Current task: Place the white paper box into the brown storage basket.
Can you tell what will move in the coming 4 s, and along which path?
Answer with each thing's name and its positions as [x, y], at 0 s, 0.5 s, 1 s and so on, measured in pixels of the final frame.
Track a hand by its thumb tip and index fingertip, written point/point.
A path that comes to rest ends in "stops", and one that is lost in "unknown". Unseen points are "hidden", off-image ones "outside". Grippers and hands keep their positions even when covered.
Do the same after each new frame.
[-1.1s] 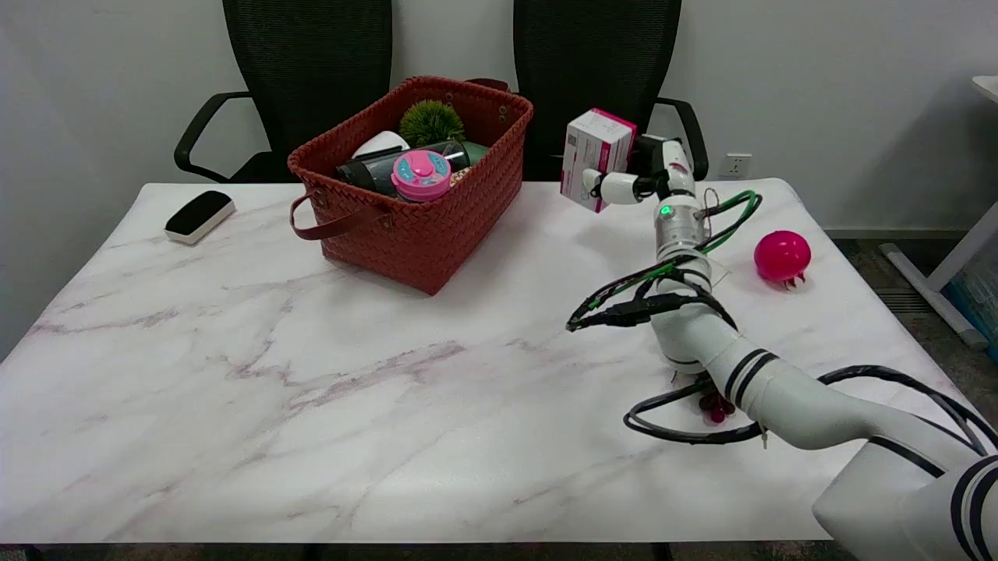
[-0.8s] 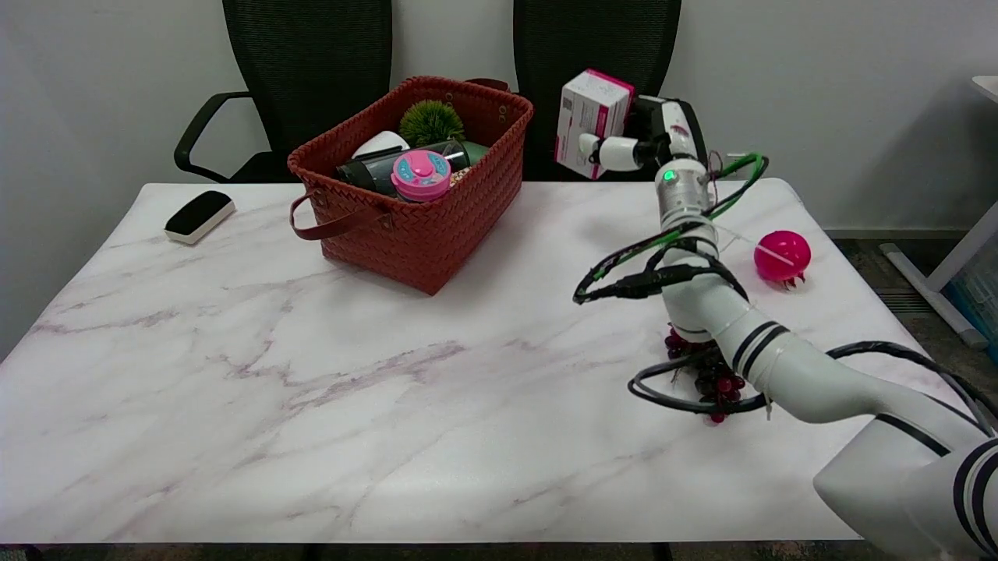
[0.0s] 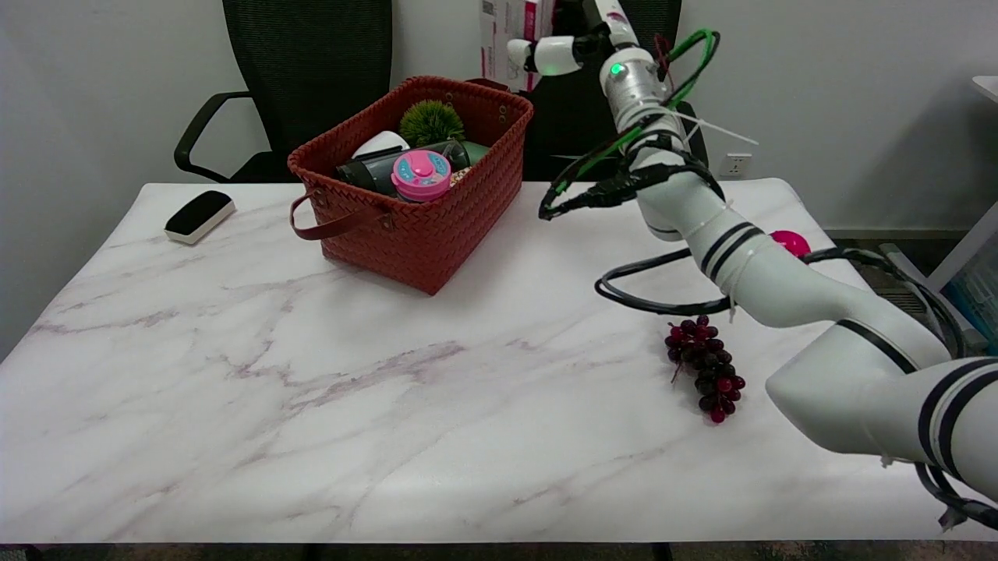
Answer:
white and pink paper box: [516, 34] [448, 25] [435, 76] [437, 118] [439, 132] stops
white five-fingered robot hand: [511, 50]/[547, 8] [449, 37]/[480, 0] [429, 84]/[443, 42] [425, 129]/[435, 82] [421, 145]/[436, 79] [416, 145]/[440, 55] [434, 86]/[468, 0] [512, 70]/[554, 8] [607, 117]/[647, 41]

